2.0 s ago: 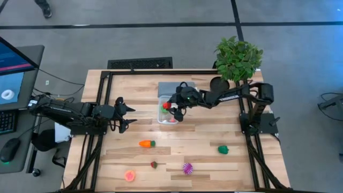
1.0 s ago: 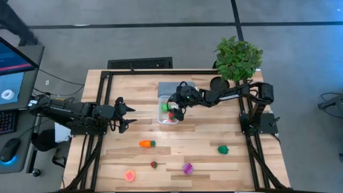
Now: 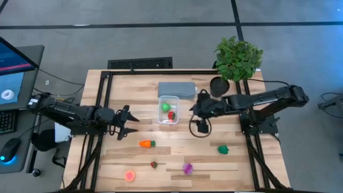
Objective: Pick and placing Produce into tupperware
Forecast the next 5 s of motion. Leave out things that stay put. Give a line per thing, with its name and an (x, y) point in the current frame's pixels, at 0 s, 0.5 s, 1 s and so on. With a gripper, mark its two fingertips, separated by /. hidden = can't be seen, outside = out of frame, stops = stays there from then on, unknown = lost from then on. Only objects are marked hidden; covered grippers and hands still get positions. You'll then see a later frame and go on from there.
robot's left gripper: (140, 121)/(138, 130) (144, 125)/(142, 134) (149, 131)/(147, 140) (148, 132)/(147, 141) (148, 136)/(148, 146) (149, 138)/(148, 147) (149, 140)/(149, 149) (149, 140)/(149, 149) (150, 141)/(149, 149) (150, 141)/(149, 148) (150, 140)/(150, 147)
robot's right gripper: (190, 121)/(191, 110) (203, 124)/(207, 113) (211, 127)/(215, 117) (212, 129)/(217, 119) stops

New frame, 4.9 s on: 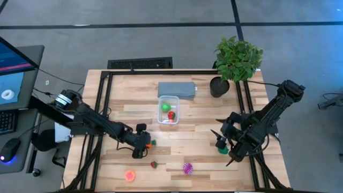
orange toy carrot: (148, 144) (150, 138) (155, 124) (161, 112) (165, 105) (167, 104) (170, 102) (171, 105) (173, 108) stops
robot's left gripper: (150, 141)/(149, 147) (152, 135)/(152, 141) (158, 120)/(159, 127) (164, 109)/(165, 116) (167, 100)/(169, 106) (173, 103)/(175, 108) (170, 101)/(173, 106) (170, 100)/(173, 106) (170, 105)/(171, 114) (158, 126)/(157, 134) (152, 140)/(150, 148)

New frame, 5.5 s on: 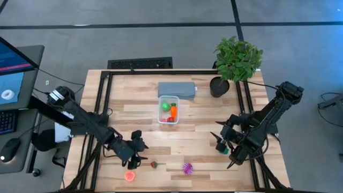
robot's left gripper: (149, 149)/(148, 158) (150, 156)/(149, 165) (151, 157)/(150, 166) (151, 157)/(150, 166) (153, 160)/(152, 170) (154, 159)/(153, 169) stops

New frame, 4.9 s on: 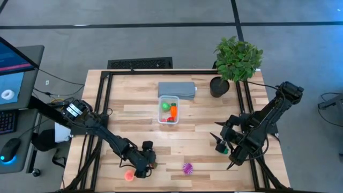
toy strawberry: (154, 165) (154, 165) hidden hidden hidden hidden hidden (155, 143) (157, 137) (158, 128) (160, 116)
robot's left gripper: (156, 159)/(154, 168) (156, 159)/(154, 169) (158, 161)/(156, 171) (155, 160)/(153, 169) (154, 159)/(152, 167) (153, 160)/(152, 166) (153, 153)/(152, 158) (157, 143)/(157, 149) (160, 133)/(160, 138) (161, 124)/(162, 130) (163, 113)/(163, 119)
robot's right gripper: (210, 133)/(215, 122) (210, 133)/(215, 122) (210, 133)/(215, 122) (210, 133)/(215, 123) (210, 133)/(215, 123) (210, 133)/(215, 123) (210, 133)/(215, 123) (210, 133)/(215, 123) (211, 137)/(216, 126) (212, 141)/(216, 130) (212, 141)/(216, 130)

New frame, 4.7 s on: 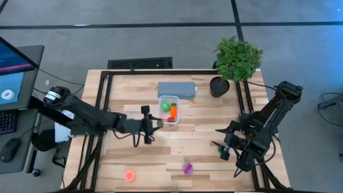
toy strawberry: (159, 124) (161, 111) (164, 105) (165, 104) (166, 102) (168, 103) stops
robot's left gripper: (162, 120)/(163, 126) (164, 108)/(164, 113) (167, 103)/(167, 108) (170, 102)/(170, 106) (170, 100)/(170, 104) (169, 98)/(170, 105) (168, 103)/(168, 111) (148, 120)/(147, 129) (141, 130)/(141, 140) (131, 135)/(132, 144) (125, 144)/(127, 153)

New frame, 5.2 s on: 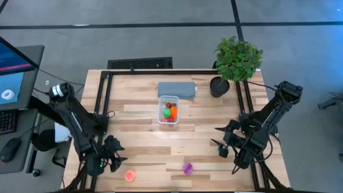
robot's left gripper: (125, 149)/(127, 158) (120, 165)/(122, 173) (119, 168)/(125, 176) (121, 168)/(127, 176) (124, 171)/(131, 177) (124, 171)/(131, 178) stops
robot's right gripper: (211, 139)/(215, 128) (208, 139)/(212, 128) (209, 146)/(212, 135) (210, 152)/(211, 140) stops

